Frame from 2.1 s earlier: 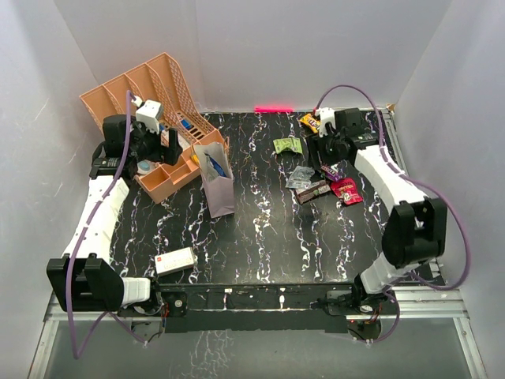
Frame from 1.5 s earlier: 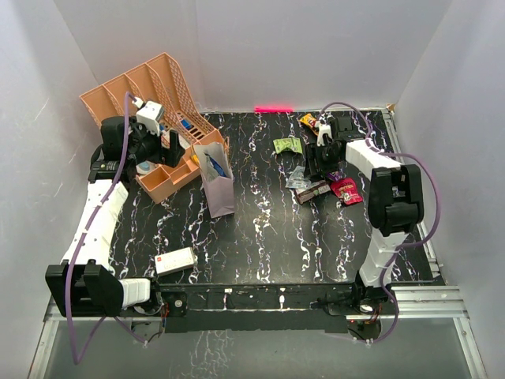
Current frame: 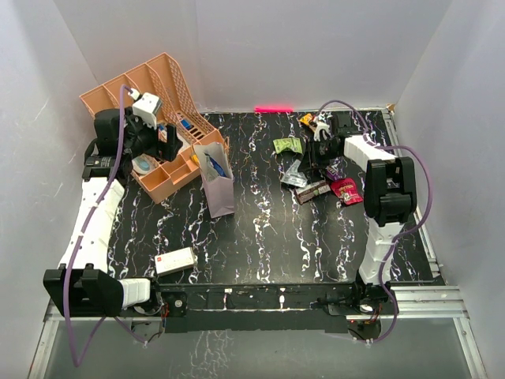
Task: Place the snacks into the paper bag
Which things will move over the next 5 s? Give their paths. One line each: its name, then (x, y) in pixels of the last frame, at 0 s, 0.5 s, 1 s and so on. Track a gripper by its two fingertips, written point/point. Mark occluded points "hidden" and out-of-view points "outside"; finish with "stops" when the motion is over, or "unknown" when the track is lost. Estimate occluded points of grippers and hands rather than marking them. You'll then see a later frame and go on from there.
silver snack packet: (296, 174) (292, 165) (283, 144) (267, 152) (265, 157) (253, 156) (213, 141) (208, 143) (214, 151) (215, 161) (217, 163)
robot's left gripper: (155, 131)/(182, 142) (167, 124)/(191, 138) (231, 124)/(245, 141) (262, 134)/(269, 142) (267, 140)/(268, 141) (261, 144)/(262, 144) (213, 124)/(214, 125) (208, 128)/(210, 128) (210, 134)/(211, 134) (210, 148)/(211, 147) (210, 148)/(213, 147)
robot's right gripper: (299, 170)/(302, 170) (296, 162)/(298, 161) (287, 139)/(288, 137) (272, 147)/(272, 145) (269, 151)/(270, 149) (272, 164)/(279, 143) (282, 164)/(294, 144) (285, 161)/(299, 142) (287, 163)/(302, 143) stops

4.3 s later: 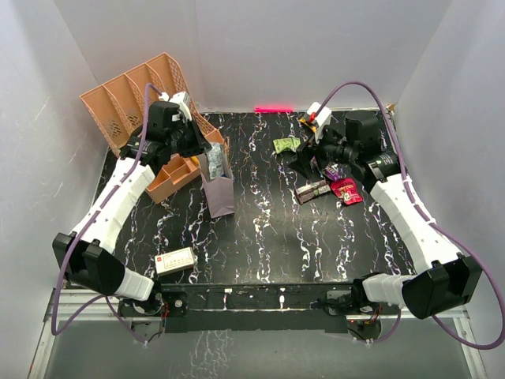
purple and brown candy packet: (328, 171) (328, 171) (328, 171) (328, 171) (328, 171) (328, 172) (327, 171) (318, 148) (294, 132) (279, 141) (268, 153)
robot's left gripper: (210, 146)/(211, 146) (210, 147)/(212, 147) (210, 147)/(215, 145) (212, 146)/(224, 145) (202, 122)/(222, 130) (200, 121)/(221, 130) (200, 121)/(220, 130) (203, 123)/(222, 134) (215, 133)/(227, 151) (230, 142)/(235, 165) (246, 155)/(247, 175)
robot's right gripper: (288, 164)/(304, 145) (289, 164)/(305, 144) (289, 164)/(305, 144) (299, 161)/(319, 145) (324, 175)/(344, 164) (330, 186)/(342, 176) (335, 181)/(338, 178) (331, 162)/(332, 161) (306, 143)/(307, 141) (284, 157)/(284, 156) (273, 171)/(273, 170)

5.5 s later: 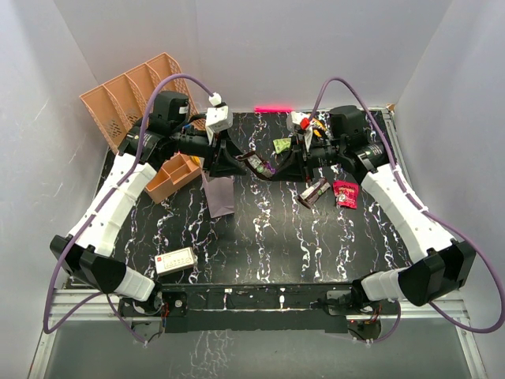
purple and brown candy packet: (257, 165) (250, 163) (241, 161) (215, 146) (209, 142) (212, 145) (217, 155) (218, 157) (219, 164) (221, 168) (222, 170)
robot's left gripper: (248, 160)/(248, 172) (247, 165)/(247, 169) (233, 162)/(233, 165) (199, 148)/(201, 150) (198, 146)/(201, 147) (205, 146)/(207, 147) (211, 153)/(213, 153) (213, 152)/(215, 152) (213, 152)/(219, 150) (210, 149)/(225, 149) (209, 135)/(225, 146)
robot's right gripper: (271, 177)/(271, 176) (270, 178)/(270, 176) (272, 185)/(275, 169) (278, 179)/(285, 163) (279, 178)/(286, 162) (280, 179)/(288, 163) (281, 179)/(288, 163) (281, 180)/(289, 164) (281, 179)/(289, 163) (286, 177)/(299, 161) (316, 192)/(334, 181)

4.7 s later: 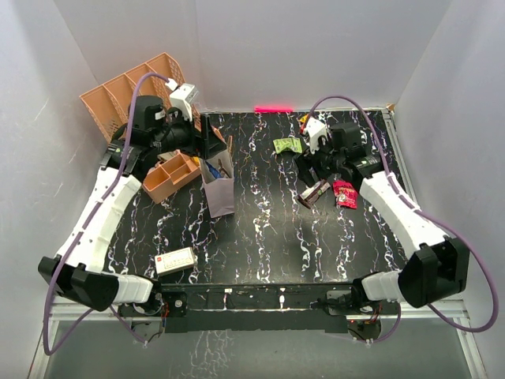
red snack packet: (346, 194) (346, 194) (346, 194) (338, 186) (321, 168) (305, 150) (272, 156) (252, 172) (248, 172) (234, 164) hidden
robot's left gripper: (209, 139)/(226, 145) (210, 137)/(226, 149) (209, 138)/(225, 150) (208, 138)/(225, 151) (205, 136)/(224, 151) (214, 139)/(227, 158) (230, 147)/(234, 171) (243, 159)/(242, 174) (243, 170)/(243, 171) (224, 161)/(224, 163) (207, 152)/(206, 154)
robot's right gripper: (299, 176)/(316, 162) (326, 200)/(344, 190) (333, 201)/(342, 195) (339, 200)/(341, 198) (344, 180)/(345, 179) (316, 156)/(317, 155) (282, 166)/(282, 164) (266, 180)/(266, 178) (265, 179)/(265, 176) (277, 181)/(284, 159) (287, 176)/(296, 155)

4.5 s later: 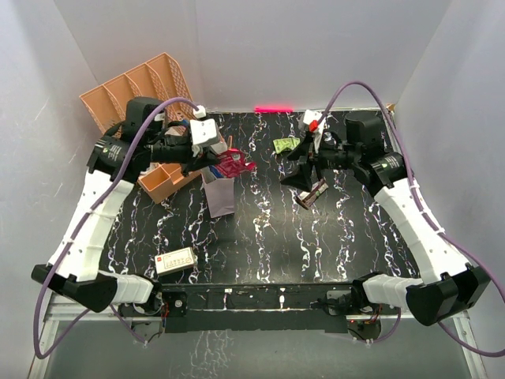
red snack packet: (233, 163) hidden hidden hidden (218, 168) (215, 167) stops
robot's left gripper: (222, 160)/(222, 161) (206, 152)/(206, 154) (207, 151)/(207, 152) (210, 148)/(209, 150) (214, 137)/(209, 156) (212, 126)/(213, 153) (190, 106)/(212, 132) (174, 108)/(199, 133) (171, 110)/(196, 134) (171, 110)/(196, 135) (182, 114)/(203, 141)
robot's right gripper: (279, 180)/(286, 158) (287, 176)/(296, 154) (287, 179)/(297, 158) (288, 178)/(298, 157) (290, 179)/(300, 158) (293, 169)/(308, 150) (294, 161)/(315, 147) (289, 159)/(305, 143) (287, 153)/(296, 142) (291, 149)/(293, 147) (291, 140)/(293, 139)

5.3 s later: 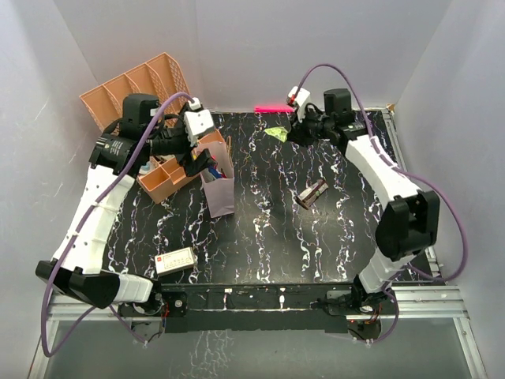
green snack packet: (277, 133) (274, 158) (271, 175) (271, 179) (264, 178) (247, 173) hidden hidden hidden (226, 171) (226, 171)
robot's left gripper: (207, 133)/(217, 163) (245, 154)/(244, 185) (268, 170)/(264, 188) (267, 177)/(266, 183) (258, 175)/(258, 181) (217, 164)/(216, 171) (205, 152)/(203, 158) (213, 151)/(211, 156) (221, 149)/(213, 165) (223, 135)/(218, 160) (212, 109)/(226, 139)
robot's right gripper: (286, 137)/(287, 136) (280, 162)/(280, 161) (275, 180)/(275, 178) (275, 182)/(275, 181) (277, 192)/(280, 174) (281, 189)/(287, 169) (282, 190)/(288, 170) (283, 189)/(290, 169) (286, 189)/(293, 168) (288, 184)/(298, 166) (298, 165)/(320, 150)

